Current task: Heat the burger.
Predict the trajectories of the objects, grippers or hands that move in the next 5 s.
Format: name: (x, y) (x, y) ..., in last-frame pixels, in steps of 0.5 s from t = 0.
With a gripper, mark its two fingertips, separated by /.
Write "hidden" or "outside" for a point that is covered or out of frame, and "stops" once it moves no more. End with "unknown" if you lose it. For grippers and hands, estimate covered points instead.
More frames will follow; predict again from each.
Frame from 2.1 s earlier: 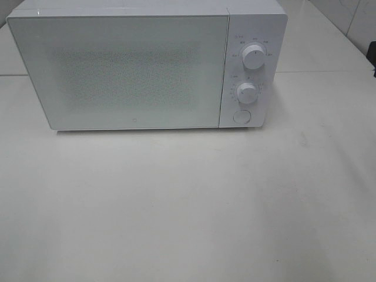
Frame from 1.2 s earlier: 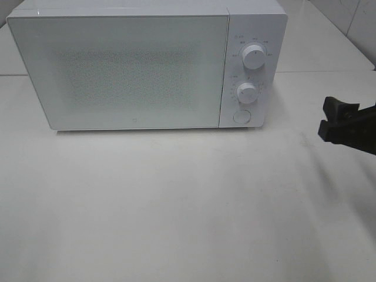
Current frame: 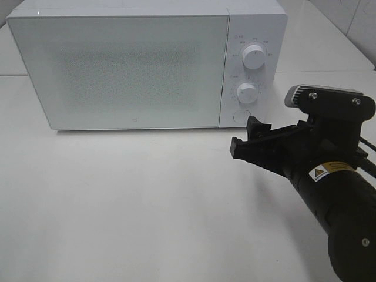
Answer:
right gripper: (249, 118)/(254, 118) (258, 128)/(262, 126) (267, 135)/(270, 131) (268, 133)/(268, 128) (255, 125)/(256, 121) (246, 122)/(246, 117) (241, 119)/(241, 115) (241, 118)/(241, 115) stops

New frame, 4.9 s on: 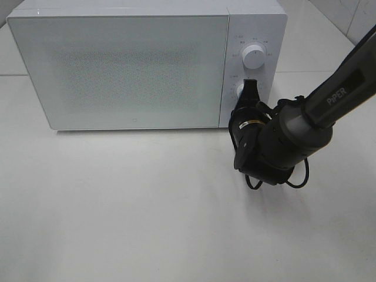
white microwave door: (125, 73) (122, 86) (91, 116) (58, 135) (48, 140) stops
right gripper: (239, 116)/(240, 113) (239, 116)/(240, 113) (239, 116)/(240, 113) (238, 115)/(239, 112) (237, 117)/(236, 113) (232, 139)/(228, 136) (222, 169)/(216, 167) (246, 175)/(244, 155) (243, 167)/(233, 133) (240, 159)/(222, 112) (229, 149)/(208, 95)

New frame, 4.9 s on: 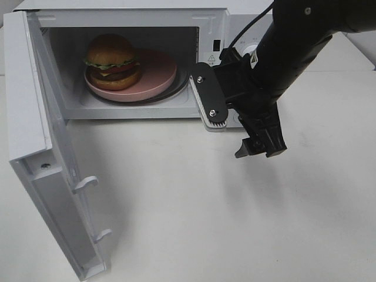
right gripper: (236, 155)/(214, 101) (203, 128)/(184, 77) (176, 122)/(160, 72) (159, 116)/(147, 69) (148, 112)/(139, 67) (139, 108)/(131, 64) (132, 105)/(126, 63) (125, 110)/(122, 71) (124, 106)/(123, 80) (122, 102)/(124, 90) (122, 102)/(123, 95)

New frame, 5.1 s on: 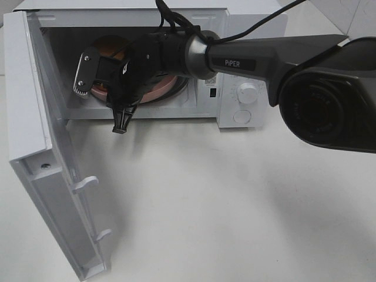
burger: (114, 63) (119, 67) (121, 69) (119, 70) (107, 87) (113, 98) (135, 105) (160, 113) (187, 121) (216, 132) (244, 143)
pink plate: (132, 77) (137, 79) (141, 82) (140, 84) (130, 100) (139, 110) (163, 119) (190, 127) (218, 137) (250, 150) (281, 163)
right gripper: (122, 102)/(123, 95) (127, 105)/(129, 98) (130, 107)/(132, 100) (130, 111)/(131, 104) (121, 130)/(121, 123) (131, 144)/(131, 136) (160, 157)/(159, 149) (195, 171)/(193, 163) (230, 186)/(229, 177) (267, 200)/(266, 191) (304, 215)/(303, 206)

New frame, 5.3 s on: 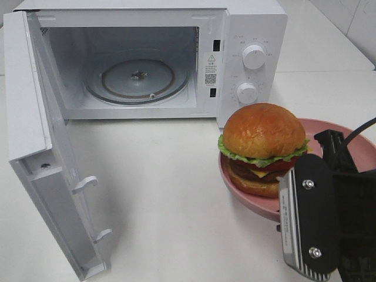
burger: (264, 150) (300, 133) (336, 105) (371, 101) (375, 126) (375, 151) (375, 170) (375, 176) (375, 181) stops
pink plate: (302, 172) (334, 159) (360, 129) (375, 126) (375, 150) (375, 175) (375, 196) (375, 204) (375, 212) stops
right gripper: (329, 224)/(328, 215) (344, 202)/(345, 193) (355, 167)/(358, 158) (371, 157)/(375, 149) (363, 169)/(367, 162) (352, 186)/(357, 179) (348, 204)/(353, 197) (334, 208)/(352, 195) (288, 203)/(359, 167) (278, 172)/(356, 135) (264, 153)/(342, 108)

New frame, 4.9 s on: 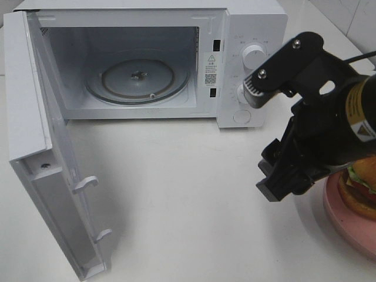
right gripper: (264, 154)/(344, 112) (261, 148)/(337, 94) outside outside outside outside outside outside outside outside outside

